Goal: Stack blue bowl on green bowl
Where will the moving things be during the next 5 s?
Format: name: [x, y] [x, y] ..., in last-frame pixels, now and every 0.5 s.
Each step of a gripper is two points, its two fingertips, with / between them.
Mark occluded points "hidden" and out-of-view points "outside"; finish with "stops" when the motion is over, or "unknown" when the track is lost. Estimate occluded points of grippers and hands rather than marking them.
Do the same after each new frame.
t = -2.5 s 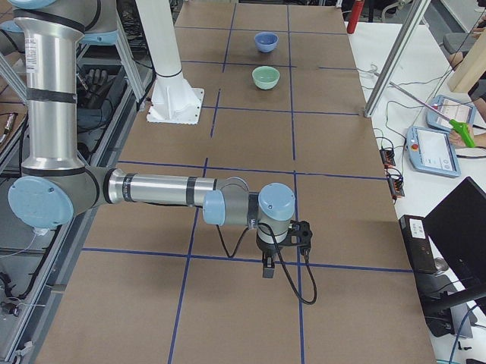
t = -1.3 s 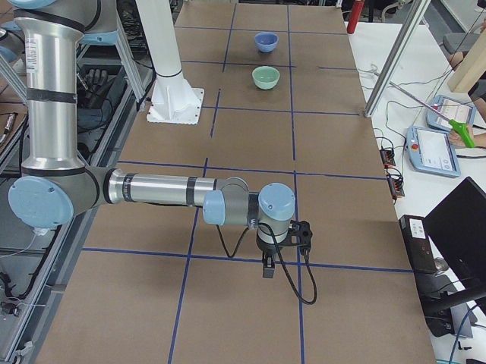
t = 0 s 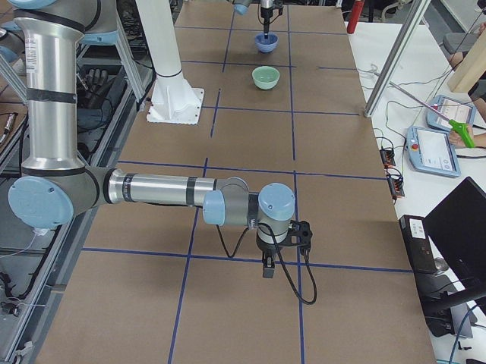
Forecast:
blue bowl: [266, 42] [265, 36] [264, 30] [265, 25] [270, 24] [271, 31] [271, 45] [270, 59] [269, 65] [268, 67] [267, 70]
robot's left gripper: [264, 37]/[263, 43] [264, 41]/[263, 42] [261, 36]/[261, 36] [270, 12]/[270, 13] [270, 14]/[270, 14] [263, 42]/[264, 42] [265, 56]/[265, 56] [265, 61]/[265, 61] [264, 62]/[264, 62] [263, 61]/[264, 63] [263, 57]/[265, 62]

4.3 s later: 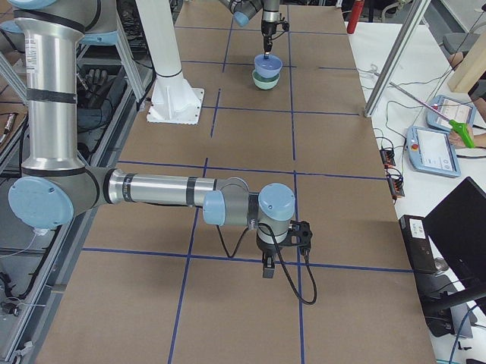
robot's left gripper: [264, 62]/[264, 62] [263, 59]/[265, 63] [269, 51]/[270, 54] [285, 26]/[283, 31] [285, 10]/[282, 16] outside/[272, 5] outside/[265, 3] stops

